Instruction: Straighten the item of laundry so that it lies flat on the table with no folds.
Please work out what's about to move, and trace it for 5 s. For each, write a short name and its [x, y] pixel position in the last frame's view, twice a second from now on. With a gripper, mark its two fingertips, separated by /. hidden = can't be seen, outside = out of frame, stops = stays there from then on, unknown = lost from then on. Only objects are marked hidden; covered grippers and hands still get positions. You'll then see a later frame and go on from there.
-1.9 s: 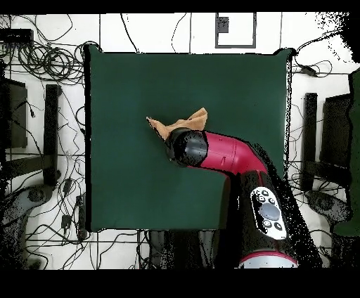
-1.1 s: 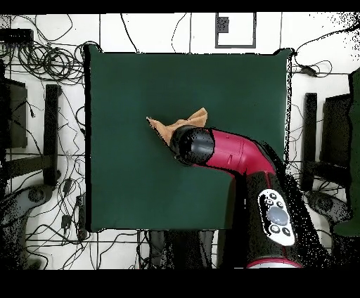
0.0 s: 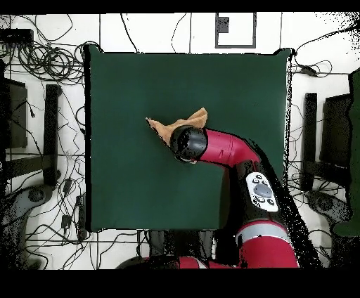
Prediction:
gripper: [186, 139]/[186, 139] [186, 137]/[186, 137] [186, 137]/[186, 137] [186, 137]/[186, 137] [186, 136]/[186, 136] [186, 136]/[186, 136] [186, 135]/[186, 135] [189, 127]/[189, 127] [191, 120]/[191, 120] [192, 116]/[192, 116] [193, 114]/[193, 114]

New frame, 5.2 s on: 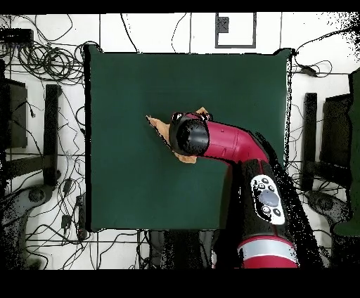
orange cloth: [182, 134] [182, 134] [182, 134] [182, 134] [182, 134] [182, 134] [185, 121] [184, 129] [184, 132] stops
gripper: [192, 114]/[192, 114] [188, 114]/[188, 114] [188, 114]/[188, 114] [187, 125]/[187, 125] [180, 163]/[180, 163] [181, 157]/[181, 157] [190, 114]/[190, 114] [194, 115]/[194, 115] [194, 118]/[194, 118] [195, 120]/[195, 120] [196, 121]/[196, 121]

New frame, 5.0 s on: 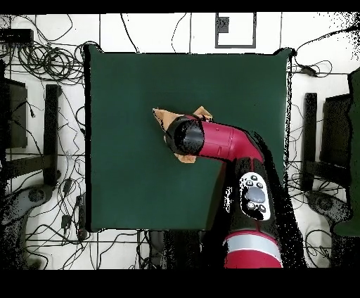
gripper: [196, 121]/[196, 121] [199, 118]/[199, 118] [201, 115]/[201, 115] [200, 115]/[200, 115] [198, 114]/[198, 114] [197, 116]/[197, 116] [193, 115]/[193, 115] [191, 110]/[191, 110] [184, 108]/[196, 109] stops

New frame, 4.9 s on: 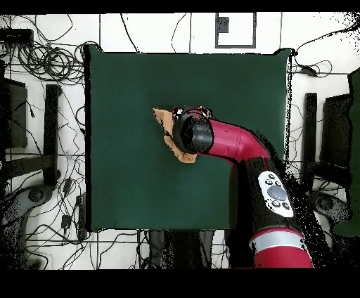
gripper: [185, 107]/[196, 108] [179, 114]/[191, 114] [163, 147]/[174, 147] [167, 154]/[178, 154] [173, 148]/[184, 149] [175, 142]/[186, 144] [176, 136]/[188, 138] [173, 134]/[184, 135] [169, 132]/[180, 133] [166, 126]/[176, 128] [172, 119]/[177, 120]

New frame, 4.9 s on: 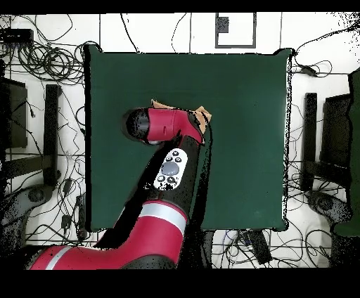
gripper: [168, 123]/[179, 125] [174, 118]/[174, 118] [176, 117]/[176, 117] [177, 114]/[177, 114] [177, 112]/[177, 112] [178, 116]/[178, 116] [178, 111]/[178, 111] [178, 108]/[178, 108] [178, 108]/[178, 108] [172, 105]/[182, 109] [172, 104]/[182, 108]

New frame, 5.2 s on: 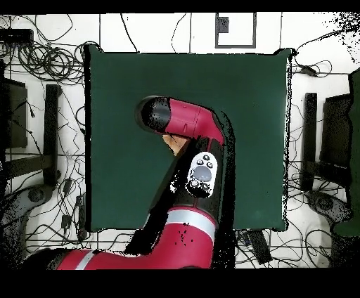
gripper: [171, 105]/[181, 109] [162, 115]/[171, 123] [160, 128]/[166, 138] [163, 128]/[169, 138] [162, 125]/[168, 135] [166, 128]/[171, 138] [167, 134]/[172, 143] [167, 134]/[171, 143] [166, 131]/[170, 140] [163, 134]/[168, 143] [157, 128]/[162, 137]

